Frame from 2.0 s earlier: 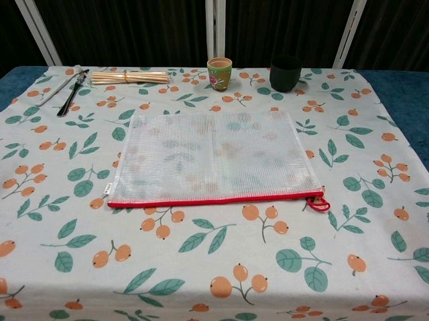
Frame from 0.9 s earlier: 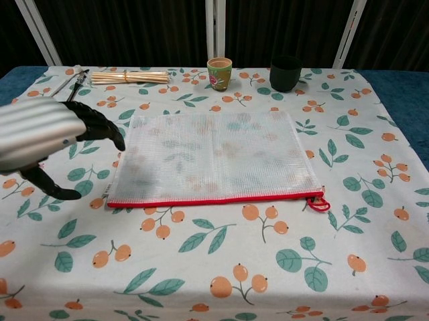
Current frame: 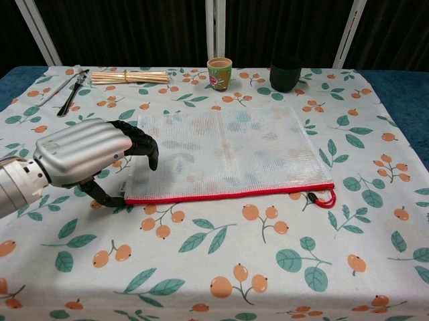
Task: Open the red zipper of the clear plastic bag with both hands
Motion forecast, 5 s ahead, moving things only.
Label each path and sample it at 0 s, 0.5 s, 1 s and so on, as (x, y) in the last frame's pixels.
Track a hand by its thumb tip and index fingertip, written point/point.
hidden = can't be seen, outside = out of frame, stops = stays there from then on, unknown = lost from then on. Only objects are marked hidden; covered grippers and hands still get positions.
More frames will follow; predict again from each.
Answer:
clear mesh plastic bag with red zipper: (226, 155) (230, 150) (182, 153) (155, 153) (146, 155) stops
left robot hand: (125, 202)/(153, 169) (139, 172)/(153, 171) (83, 130)/(93, 136) (59, 144)/(83, 105) (53, 147)/(91, 77) (102, 164)/(145, 107) (183, 201)/(220, 174) (220, 219)/(249, 205) (212, 223)/(232, 209) (218, 228)/(238, 216) (228, 224)/(236, 217)

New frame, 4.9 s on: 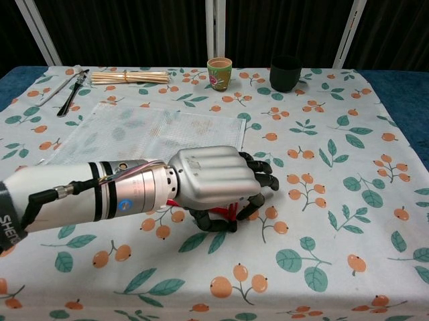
clear mesh plastic bag with red zipper: (146, 156) (145, 156) (142, 148) (139, 138) (138, 128) (139, 121) (140, 119) (148, 112) (162, 96) (180, 81) (195, 70)
left robot hand: (229, 226)/(238, 218) (226, 216)/(230, 214) (221, 180)/(224, 177) (203, 139)/(202, 135) (184, 100)/(181, 95) (172, 73)/(169, 68) (169, 65)/(165, 60) (160, 57)/(157, 52) (146, 50)/(142, 42) (142, 56)/(141, 39) (141, 74)/(142, 55)
right robot hand: outside outside outside outside (299, 80)/(249, 27) (226, 90)/(189, 47) (199, 84)/(181, 56) (189, 59)/(186, 49) (192, 30)/(191, 22) (197, 8)/(198, 5) (208, 0)/(208, 0)

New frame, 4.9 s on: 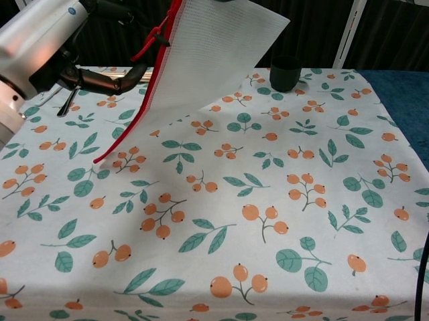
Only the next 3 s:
clear mesh plastic bag with red zipper: (192, 72) (210, 61) (226, 53) (240, 55) (245, 106) (247, 151) (249, 169)
left robot hand: (144, 66)/(145, 44) (130, 107)/(128, 97) (117, 137)/(114, 133) (111, 152)/(110, 144) (84, 149)/(94, 107) outside outside
right robot hand: (208, 0)/(208, 0) outside outside outside (283, 96)/(271, 92) (337, 129)/(305, 97) (410, 174)/(350, 104)

